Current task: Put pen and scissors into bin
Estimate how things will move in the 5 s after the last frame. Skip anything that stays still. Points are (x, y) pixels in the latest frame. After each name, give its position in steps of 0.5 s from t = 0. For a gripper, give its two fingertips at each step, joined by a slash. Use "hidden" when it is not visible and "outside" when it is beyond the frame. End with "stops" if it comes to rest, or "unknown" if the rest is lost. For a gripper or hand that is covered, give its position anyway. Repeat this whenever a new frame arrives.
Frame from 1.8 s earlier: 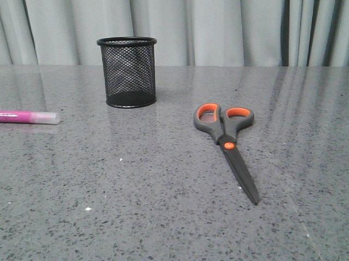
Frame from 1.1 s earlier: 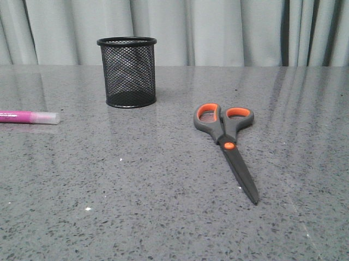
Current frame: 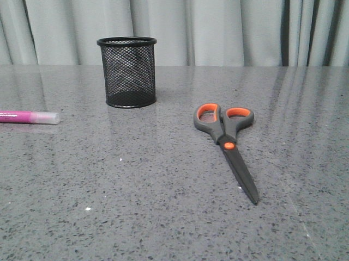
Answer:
robot's left gripper: outside outside outside outside outside outside outside outside (25, 112)/(17, 125) (34, 124)/(28, 137) (35, 133)/(28, 145)

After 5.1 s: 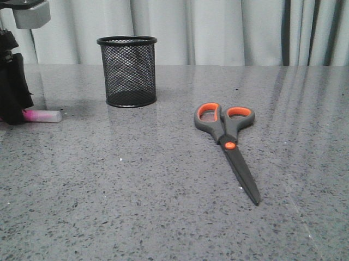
pink pen with clear cap: (17, 116) (16, 119) (19, 71) (26, 0) hidden hidden (133, 25) (133, 34) (133, 46) (134, 61) (134, 61)
robot's left gripper: (35, 134)/(27, 146) (29, 139)/(26, 143) (35, 92)/(34, 95) outside outside outside (149, 26)/(151, 25) (147, 40)/(149, 40) (143, 41)/(153, 40) outside outside

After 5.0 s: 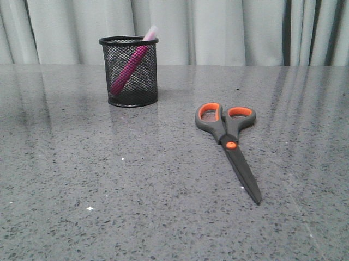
robot's right gripper: outside outside outside outside/(307, 5) (259, 43)/(292, 46) (220, 125)/(254, 122) (194, 101)/(228, 96) (204, 102)/(239, 96) (197, 109)/(235, 105) (198, 123)/(237, 118) (194, 135)/(238, 128)

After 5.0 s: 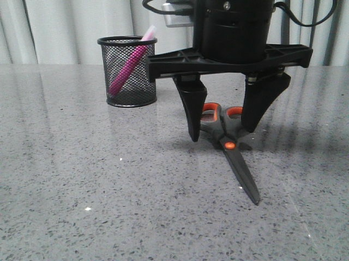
grey and orange scissors: (228, 140) (228, 140) (228, 140) (226, 140) (222, 139) (212, 85) (155, 0) (117, 0) (123, 0) (125, 0) (126, 1)
robot's right gripper: (194, 135)/(238, 128) (196, 134)/(240, 126) (198, 142)/(243, 135) (196, 142)/(239, 136) (205, 140)/(227, 137) (193, 87)/(212, 86) outside outside outside outside outside

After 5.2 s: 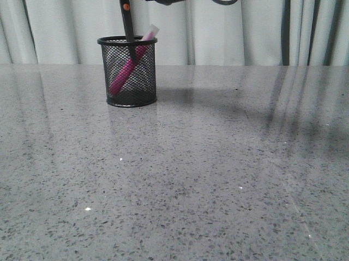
grey and orange scissors: (125, 2) (126, 12) (127, 21) (131, 26) (136, 28) (139, 31) (141, 33) (142, 34) (138, 39) (130, 46) (125, 48)
robot's right gripper: outside outside outside/(123, 1) (122, 8)/(134, 11) (128, 9)/(140, 11) (130, 13)/(142, 15) (130, 14)/(142, 15) (127, 14)/(145, 16) (127, 14)/(145, 16) (120, 11)/(150, 15) outside

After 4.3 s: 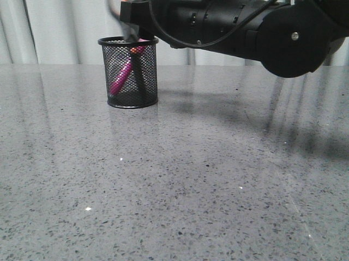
grey and orange scissors: (131, 46) (127, 47) (122, 49) (119, 51) stops
robot's right gripper: (123, 12)/(148, 16) outside outside outside outside stops

